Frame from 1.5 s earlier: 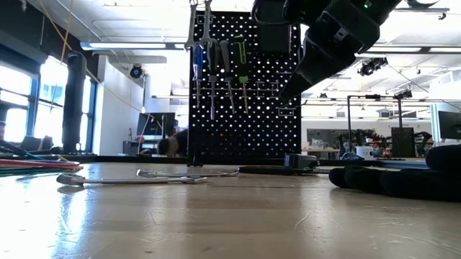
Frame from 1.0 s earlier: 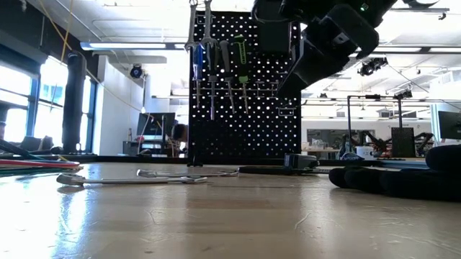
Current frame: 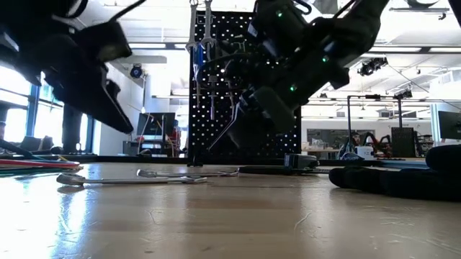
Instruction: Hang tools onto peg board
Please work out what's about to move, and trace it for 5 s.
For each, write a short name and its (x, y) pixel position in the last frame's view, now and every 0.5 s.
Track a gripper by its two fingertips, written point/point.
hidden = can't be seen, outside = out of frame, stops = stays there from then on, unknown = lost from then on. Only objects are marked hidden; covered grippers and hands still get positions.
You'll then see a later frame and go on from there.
silver combination wrench: (187, 173) (190, 171) (193, 168) (198, 168) (197, 170) (197, 169) (209, 159) (249, 119) hidden hidden (328, 58)
robot's left gripper: (129, 128)/(124, 127) (143, 153)/(140, 152) (146, 173)/(143, 173) (147, 175)/(144, 176) (148, 174)/(145, 175) (149, 174)/(146, 175) (159, 160)/(157, 159) (184, 119)/(184, 115) (190, 113)/(191, 110) stops
robot's right gripper: (212, 153)/(212, 151) (211, 151)/(210, 150) (212, 152)/(211, 151) (218, 153)/(214, 151) (224, 181)/(217, 176) (226, 187)/(222, 184) (237, 183)/(237, 183) (272, 112)/(272, 112) (300, 23)/(300, 23) (337, 3)/(337, 3) (332, 67)/(332, 67)

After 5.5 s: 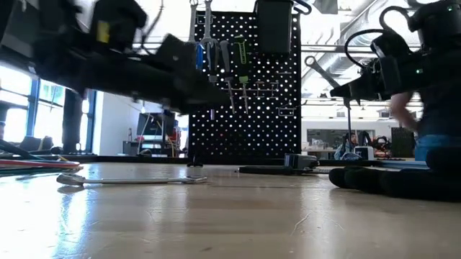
silver combination wrench: (329, 80) (323, 51) (314, 29) (308, 20) hidden hidden hidden hidden (279, 11) stops
robot's left gripper: (220, 103)/(225, 98) (276, 91)/(283, 83) (280, 47)/(286, 41) outside outside outside outside outside outside outside outside
robot's right gripper: (331, 92)/(331, 92) (326, 75)/(326, 75) (316, 21)/(315, 21) outside outside outside outside outside outside outside outside

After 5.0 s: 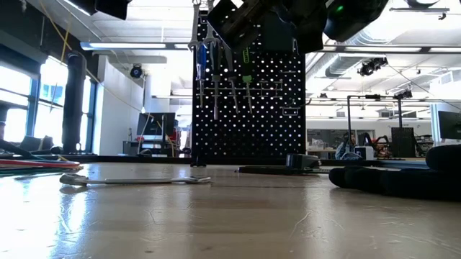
silver combination wrench: (279, 11) (279, 11) (279, 11) (279, 6) (279, 6) (267, 14) (265, 32) (268, 37) (269, 37) (290, 36) (310, 35)
robot's left gripper: outside outside outside outside outside outside (263, 7)/(263, 7) (266, 14)/(266, 14) (266, 13)/(266, 13) (266, 14)/(266, 13) (265, 26)/(264, 19)
robot's right gripper: outside outside outside outside outside outside/(306, 2) (292, 41)/(288, 49) (276, 41)/(274, 49) (261, 52)/(261, 57) (261, 57)/(261, 57) (294, 50)/(294, 50)

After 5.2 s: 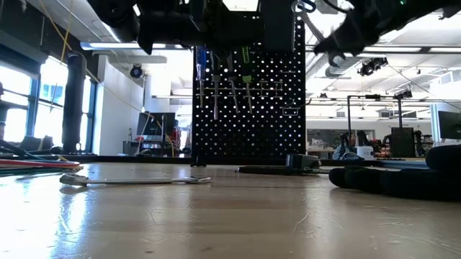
silver combination wrench: (318, 35) (329, 73) (329, 83) (321, 96) (308, 96) (303, 102) (307, 120) (307, 123) (299, 122) (286, 130) (295, 132)
robot's left gripper: (264, 34)/(263, 26) (254, 66)/(253, 59) (242, 75)/(241, 68) (236, 66)/(233, 57) (236, 64)/(233, 56) (236, 66)/(233, 57) (235, 68)/(231, 60) (235, 66)/(231, 58) (235, 66)/(231, 58) (234, 71)/(230, 62) (225, 89)/(217, 79)
robot's right gripper: (312, 48)/(312, 48) (326, 86)/(326, 86) (323, 92)/(323, 92) (314, 107)/(314, 107) (302, 106)/(302, 107) (296, 116)/(295, 116) (303, 130)/(303, 130) (309, 138)/(309, 138) (301, 135)/(301, 136) (302, 137)/(302, 138) (303, 135)/(303, 141)

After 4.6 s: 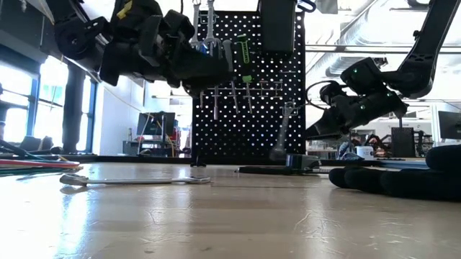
silver combination wrench: (284, 132) (297, 132) (292, 133) (299, 131) (291, 133) (284, 133) (290, 132) (300, 132) (291, 133) stops
silver combination wrench: (135, 180) (135, 180) (135, 180) (125, 180) (121, 181) (121, 181) (126, 177) (132, 172) (169, 171) (187, 171) (192, 171)
robot's left gripper: (233, 74)/(228, 65) (221, 94)/(212, 83) (170, 137)/(151, 126) (116, 177)/(92, 176) (107, 151)/(92, 150) (58, 150)/(44, 150) (52, 155)/(51, 155) (64, 184)/(64, 184) (104, 198)/(104, 198) (130, 199)/(130, 199) (132, 198)/(132, 198)
robot's right gripper: (302, 136)/(302, 139) (304, 137)/(304, 143) (316, 142)/(313, 149) (333, 115)/(325, 127) (342, 112)/(332, 125) (343, 114)/(332, 125) (345, 114)/(333, 125) (343, 110)/(331, 121) (339, 82)/(321, 92) (269, 117)/(253, 118) (231, 165)/(215, 161)

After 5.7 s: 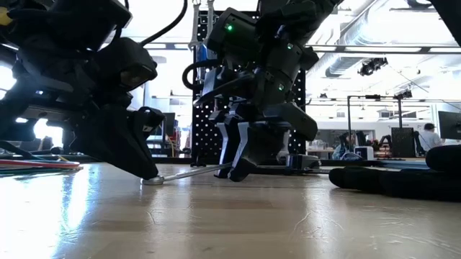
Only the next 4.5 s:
silver combination wrench: (195, 172) (234, 141) (273, 110) (299, 103) (321, 102) (339, 101) (337, 103) (334, 106) (325, 111) (294, 120)
robot's left gripper: (144, 191)/(144, 191) (157, 147)/(157, 148) (166, 99)/(166, 99) (164, 105)/(164, 105) (170, 108)/(170, 108) (179, 133)/(179, 133) (185, 135)/(184, 135) stops
robot's right gripper: (246, 204)/(237, 199) (274, 172)/(266, 169) (317, 126)/(311, 123) (318, 50)/(317, 51) (347, 93)/(349, 92) (352, 114)/(354, 111) (352, 117)/(355, 114) (352, 116)/(355, 113) (341, 124)/(344, 120) (336, 134)/(345, 126)

